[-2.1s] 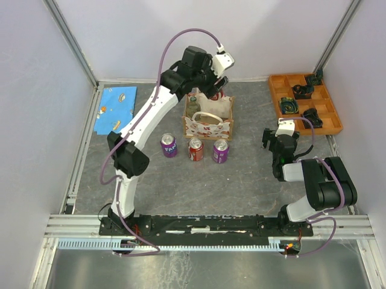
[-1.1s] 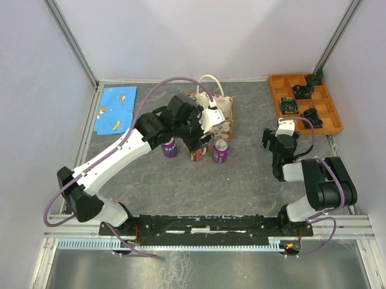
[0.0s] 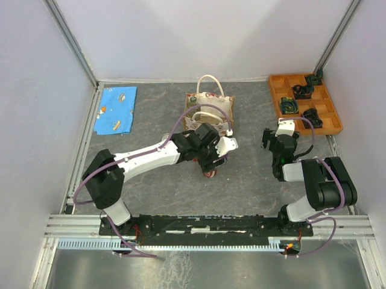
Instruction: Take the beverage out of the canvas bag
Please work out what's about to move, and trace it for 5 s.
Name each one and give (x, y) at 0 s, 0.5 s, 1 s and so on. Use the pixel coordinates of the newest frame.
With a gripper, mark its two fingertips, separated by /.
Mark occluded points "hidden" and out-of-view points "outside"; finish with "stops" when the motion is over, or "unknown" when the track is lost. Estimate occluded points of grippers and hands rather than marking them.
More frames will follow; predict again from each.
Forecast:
robot's left gripper: (210, 154)/(215, 169) (210, 156)/(215, 170) (205, 157)/(212, 175) (210, 128)/(218, 149) (188, 87)/(198, 95) (190, 84)/(202, 92) (193, 89)/(203, 95) (195, 93)/(203, 99) (195, 94)/(202, 99) (194, 97)/(202, 103) (191, 102)/(199, 109)

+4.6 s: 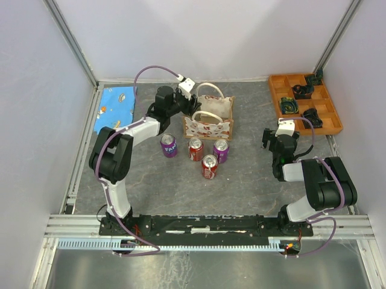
clear glass bottle: (193, 111) (194, 111) (193, 111) (193, 111) (193, 111) (193, 110) (193, 106) (192, 96) (177, 105) (175, 153) (178, 161)
robot's left gripper: (194, 98)/(201, 104) (191, 102)/(199, 109) (194, 99)/(202, 106) (195, 98)/(202, 103) (196, 99)/(200, 103) (196, 99)/(201, 102) (195, 94)/(200, 98) (193, 78)/(197, 82) (174, 86)/(180, 90) (176, 138)/(181, 142) (178, 144)/(183, 148)

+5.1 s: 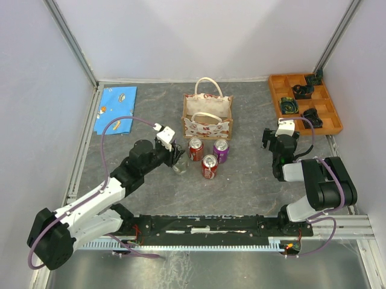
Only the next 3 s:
robot's left gripper: (180, 145)/(184, 149) (182, 150)/(186, 154) (178, 141)/(192, 154) (154, 120)/(173, 124) (120, 124)/(138, 118) (115, 126)/(132, 119) (112, 126)/(130, 118)

